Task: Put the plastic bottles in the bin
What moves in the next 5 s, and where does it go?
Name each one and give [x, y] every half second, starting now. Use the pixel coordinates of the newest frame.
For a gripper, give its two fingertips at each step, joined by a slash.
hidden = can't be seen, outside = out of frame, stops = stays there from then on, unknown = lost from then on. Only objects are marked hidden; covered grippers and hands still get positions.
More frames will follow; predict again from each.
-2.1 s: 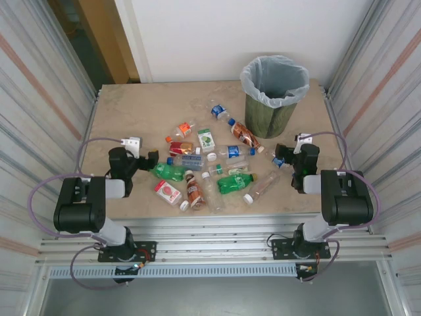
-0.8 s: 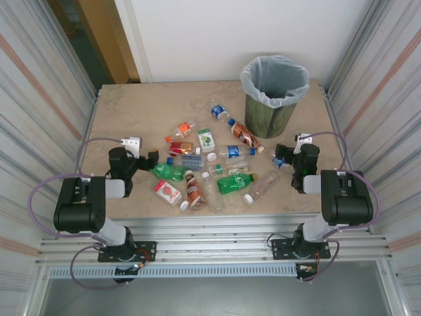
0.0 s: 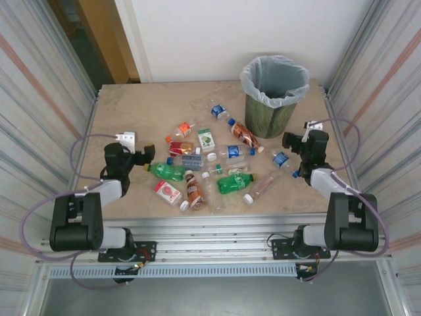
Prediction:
clear bottle with blue label and blue cap: [282, 161] [282, 161] [282, 161] [287, 158] [294, 158] [317, 122] [320, 73] [292, 46] [279, 55] hidden hidden
robot's left gripper: [128, 142]/[150, 144] [121, 136]/[144, 134] [120, 136]/[142, 133] [120, 137]/[142, 134] [120, 138]/[142, 135] [118, 137]/[140, 133] [119, 137]/[140, 132] [120, 137]/[141, 132] stops
robot's right gripper: [290, 134]/[312, 138] [278, 143]/[302, 146] [271, 156]/[294, 155] [282, 157]/[300, 159] [286, 160]/[297, 163] [310, 119]/[323, 124] [315, 66]/[330, 70] [286, 42]/[301, 43] [273, 51]/[286, 51] [265, 72]/[282, 72] [263, 67]/[287, 67]

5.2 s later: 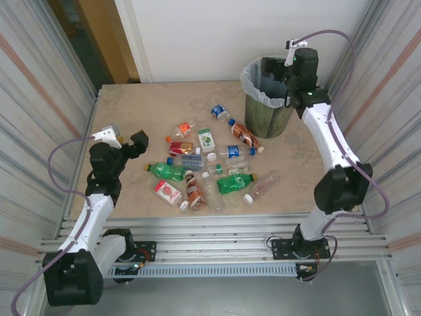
clear bottle with white cap: [262, 187] [262, 187] [262, 187] [262, 187] [262, 188] [272, 182] [295, 127] [296, 70] [285, 66] hidden hidden
robot's right gripper: [268, 59]/[294, 60] [272, 121]/[297, 129] [265, 173]/[288, 184] [255, 176]/[274, 188] [257, 183]/[268, 191] [268, 179]/[275, 184] [291, 123]/[300, 126] [293, 65]/[302, 67] [279, 52]/[288, 52] [273, 68]/[282, 67] [269, 75]/[290, 73]

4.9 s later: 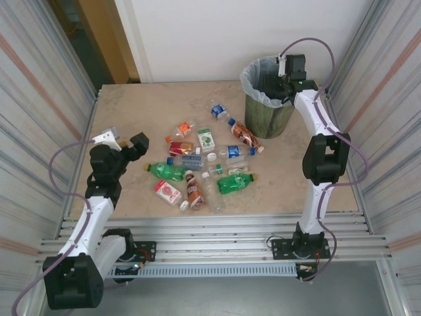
square bottle with red and white label: [170, 194] [170, 194] [170, 194] [170, 194] [170, 194] [170, 194] [169, 194] [166, 197] [162, 198] [157, 188] [161, 164]
robot's left gripper: [126, 141]/[144, 134] [125, 142]/[143, 134] [125, 145]/[143, 136] [136, 169]/[156, 159] [146, 194]/[168, 184] [154, 195]/[175, 185] [159, 197]/[180, 187] [156, 198]/[174, 189] [155, 197]/[169, 191] [150, 189]/[163, 182] [154, 159]/[166, 152]
robot's right gripper: [268, 80]/[287, 78] [272, 61]/[296, 59] [254, 82]/[281, 80] [245, 141]/[270, 140] [247, 147]/[272, 147] [248, 151]/[274, 151] [248, 150]/[274, 150] [248, 150]/[274, 150] [248, 150]/[274, 150] [248, 149]/[273, 150] [232, 147]/[255, 147]

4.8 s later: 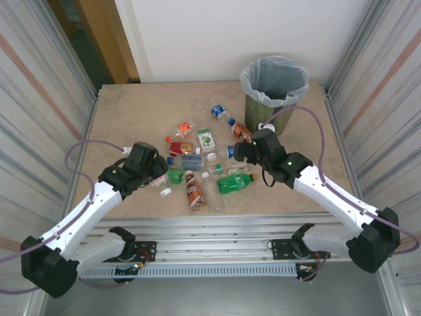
square bottle with red and white label: [155, 174] [173, 143] [186, 130] [192, 128] [221, 106] [266, 70] [281, 63] [284, 66] hidden hidden hidden
robot's left gripper: [149, 172]/[162, 165] [170, 136]/[182, 130] [185, 128]/[195, 122] [191, 127]/[200, 120] [180, 122]/[195, 113] [156, 124]/[176, 120] [152, 129]/[172, 125] [148, 132]/[169, 126] [147, 135]/[168, 129] [142, 142]/[163, 133] [146, 163]/[163, 150]
robot's right gripper: [240, 147]/[264, 148] [210, 149]/[228, 146] [193, 146]/[208, 141] [192, 138]/[200, 135] [203, 134]/[213, 133] [260, 79]/[271, 80] [275, 68]/[285, 71] [275, 75]/[284, 78] [273, 75]/[287, 79] [275, 68]/[291, 72] [268, 86]/[294, 88]

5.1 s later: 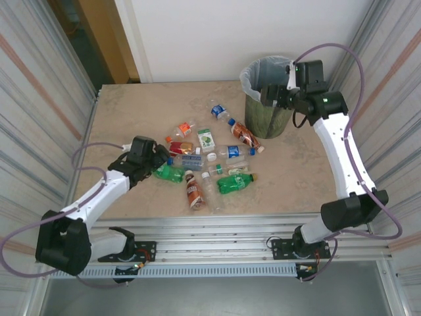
green bottle with yellow cap: [165, 172] [165, 172] [165, 172] [160, 172] [155, 172] [185, 140] [196, 138] [206, 136] [214, 128] [225, 116] [259, 85]
robot's left gripper: [147, 167]/[164, 154] [154, 176]/[169, 161] [158, 180]/[171, 166] [158, 184]/[169, 173] [154, 177]/[164, 169] [181, 143]/[193, 145] [204, 137]/[214, 143] [207, 137]/[216, 144] [207, 136]/[217, 143] [202, 131]/[219, 143] [189, 132]/[209, 144]
robot's right gripper: [267, 95]/[293, 96] [262, 111]/[287, 112] [260, 112]/[285, 113] [260, 111]/[285, 113] [260, 112]/[286, 114] [237, 112]/[257, 111] [211, 118]/[225, 115] [206, 118]/[215, 116] [207, 119]/[212, 118] [220, 103]/[227, 101] [267, 63]/[276, 63]

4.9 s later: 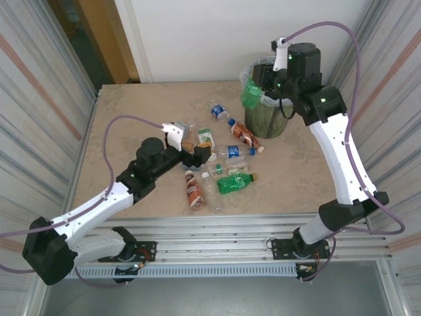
green bottle with yellow cap: [254, 89] [280, 69] [290, 78] [287, 88] [285, 97] [285, 97] hidden hidden hidden hidden hidden
brown coffee bottle with white cap: [194, 191] [194, 191] [194, 191] [194, 191] [194, 191] [194, 191] [194, 191] [191, 190] [188, 190] stops
robot's left gripper: [191, 131]/[210, 143] [185, 131]/[206, 141] [183, 131]/[204, 140] [182, 132]/[203, 140] [180, 133]/[202, 140] [177, 137]/[199, 142] [169, 157]/[192, 157] [177, 185]/[199, 185] [179, 193]/[200, 193] [180, 196]/[195, 196] [180, 197]/[193, 196]
robot's right gripper: [258, 69]/[266, 68] [285, 49]/[293, 49] [291, 58]/[299, 59] [287, 70]/[295, 71] [282, 75]/[295, 75] [278, 70]/[300, 70] [274, 83]/[300, 82] [274, 99]/[300, 100] [268, 105]/[294, 106] [263, 106]/[290, 106] [261, 105]/[288, 105]

